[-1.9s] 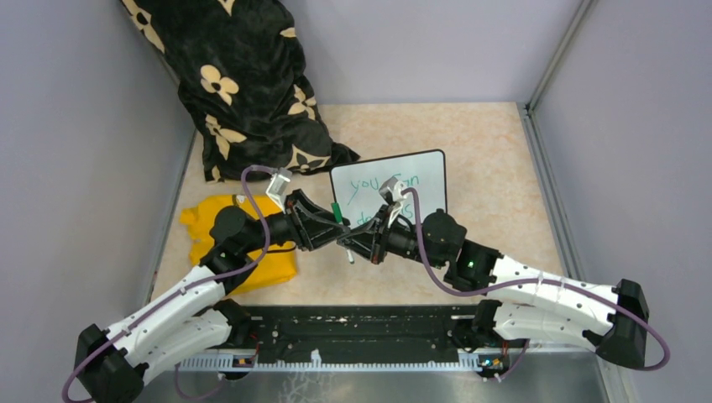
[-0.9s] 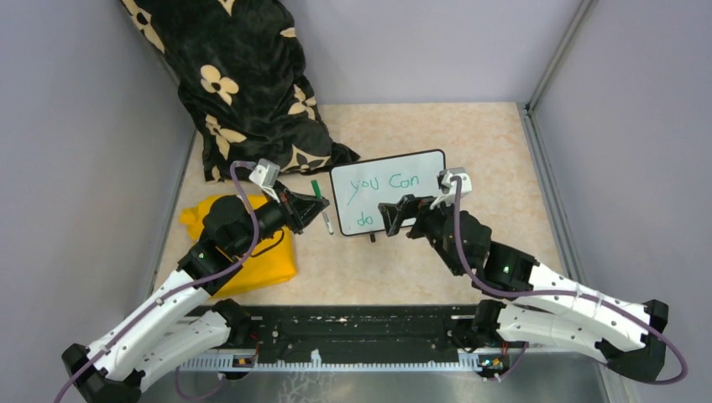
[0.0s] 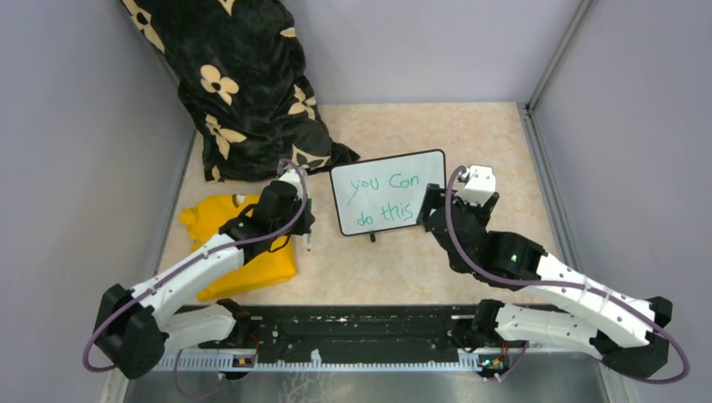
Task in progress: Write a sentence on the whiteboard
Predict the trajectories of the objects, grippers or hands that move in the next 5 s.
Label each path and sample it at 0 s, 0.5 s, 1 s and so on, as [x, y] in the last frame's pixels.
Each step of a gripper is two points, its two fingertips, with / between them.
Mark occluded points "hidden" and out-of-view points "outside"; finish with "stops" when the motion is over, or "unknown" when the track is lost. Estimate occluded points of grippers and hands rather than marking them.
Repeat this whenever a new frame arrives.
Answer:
green-capped marker: [308, 226] [317, 224] [320, 234] stops
robot's left gripper: [311, 218]/[311, 218] [322, 219]/[322, 219] [324, 229]/[324, 229] stops
robot's right gripper: [428, 195]/[465, 200] [438, 201]/[476, 207] [433, 204]/[471, 207] [432, 206]/[470, 207] [434, 207]/[471, 209] stops

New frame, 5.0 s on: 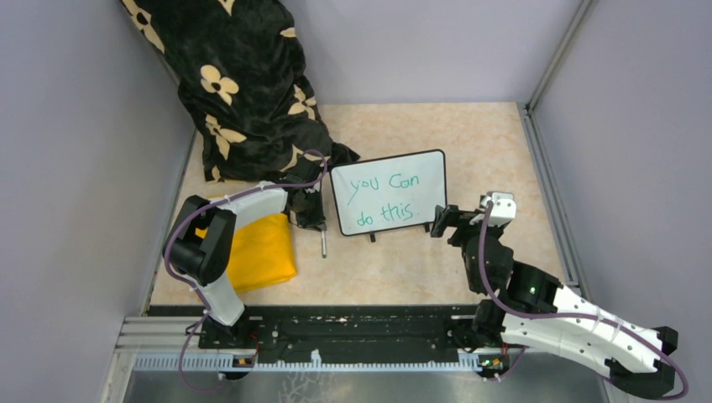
robot's left gripper: [320, 229]/[323, 228] [319, 229]/[324, 228] [318, 228]/[325, 227] [316, 228]/[324, 226] [313, 229]/[322, 227] [307, 224]/[317, 222] [300, 200]/[315, 198] [280, 179]/[307, 164] [276, 162]/[306, 153] [276, 114]/[310, 116] [258, 70]/[298, 78]
robot's right gripper: [439, 205]/[475, 209] [439, 205]/[475, 209] [439, 205]/[475, 209] [439, 205]/[475, 209] [439, 205]/[475, 209] [437, 206]/[474, 209] [422, 194]/[462, 196] [413, 173]/[454, 177] [431, 154]/[472, 162] [436, 134]/[481, 137] [486, 115]/[534, 117]

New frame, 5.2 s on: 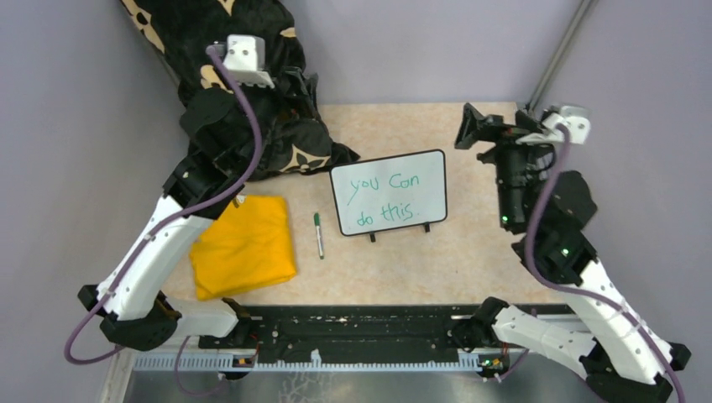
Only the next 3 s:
robot's left gripper: [269, 70]/[312, 73] [272, 104]/[313, 101] [283, 118]/[320, 109] [280, 113]/[318, 117] [259, 99]/[299, 96] [274, 105]/[313, 103] [276, 104]/[315, 104]
robot's right gripper: [467, 103]/[516, 110] [462, 116]/[510, 124] [471, 121]/[518, 130] [480, 123]/[528, 134] [497, 123]/[543, 130] [496, 127]/[541, 132] [491, 129]/[536, 134]

